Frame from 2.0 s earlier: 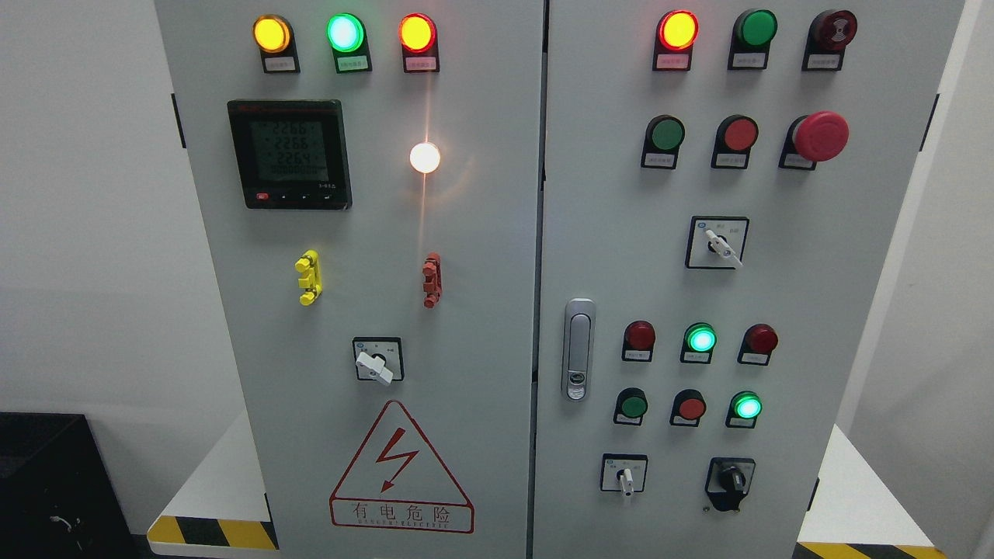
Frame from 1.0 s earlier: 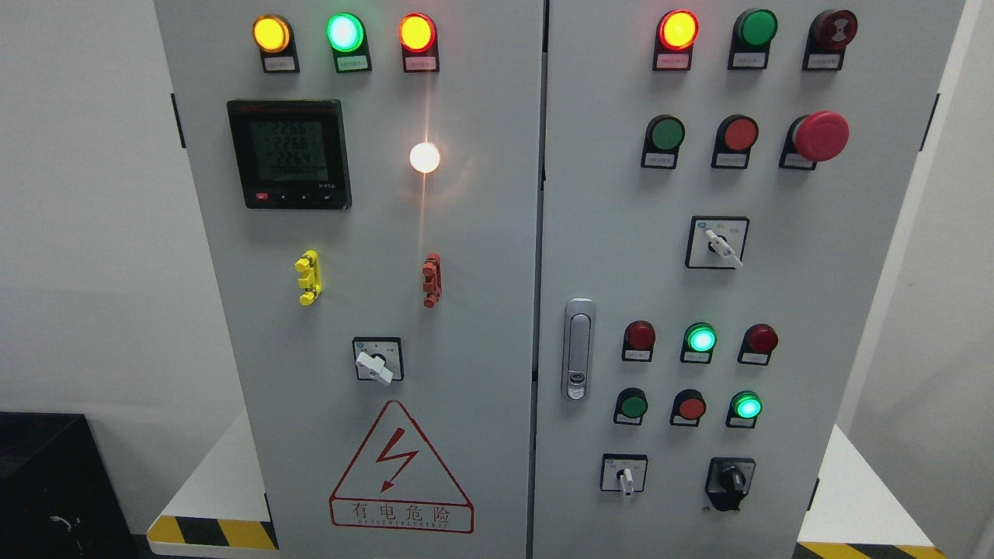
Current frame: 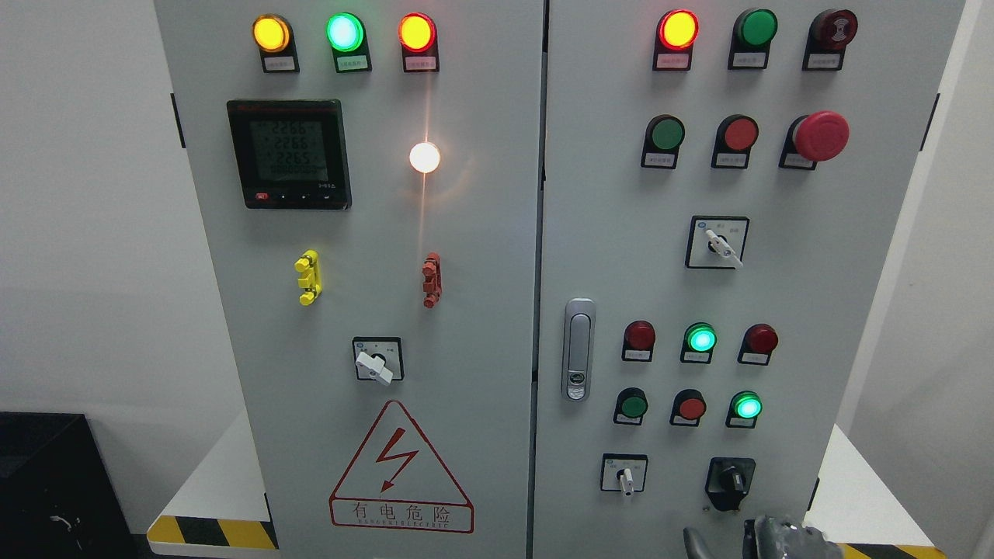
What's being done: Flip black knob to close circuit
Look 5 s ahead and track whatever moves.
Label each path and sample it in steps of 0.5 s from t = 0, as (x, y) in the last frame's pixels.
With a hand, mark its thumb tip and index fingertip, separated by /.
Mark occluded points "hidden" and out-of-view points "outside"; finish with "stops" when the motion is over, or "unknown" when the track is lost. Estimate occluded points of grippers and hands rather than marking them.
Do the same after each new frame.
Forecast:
right robot hand: (688, 529)/(750, 526) (696, 512)/(756, 511) (705, 505)/(765, 504) (713, 500)/(772, 501) (717, 499)/(777, 501) (718, 500)/(778, 502) (717, 499)/(777, 501) (718, 499)/(779, 500) (728, 502)/(790, 502) (736, 503)/(798, 502) (736, 502)/(800, 500)

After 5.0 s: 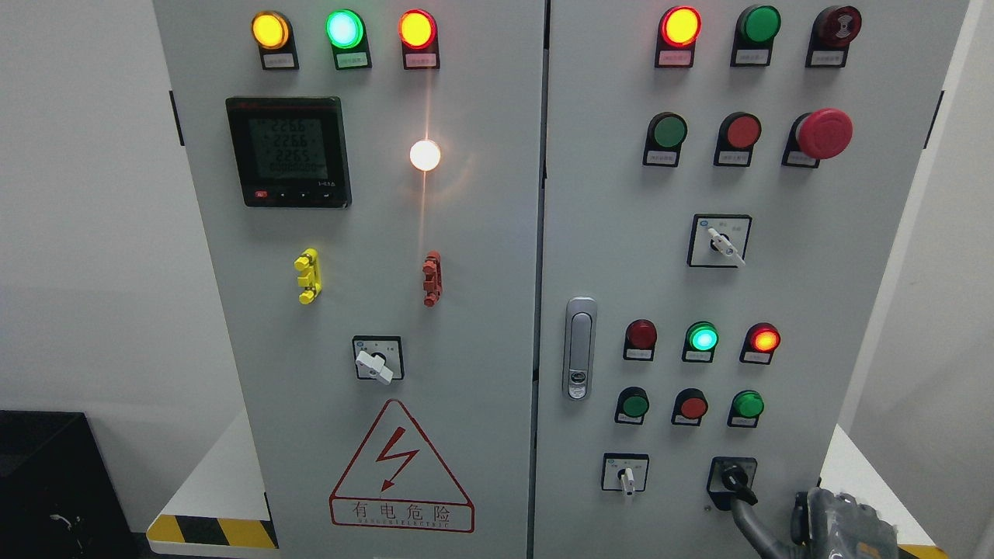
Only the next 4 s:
right robot hand: (736, 502)/(800, 500) (735, 500)/(797, 498) (722, 499)/(783, 498) (711, 503)/(772, 502) (709, 512)/(768, 517) (714, 527)/(761, 547) (719, 547)/(753, 542) (727, 557)/(757, 533) (738, 557)/(777, 519)

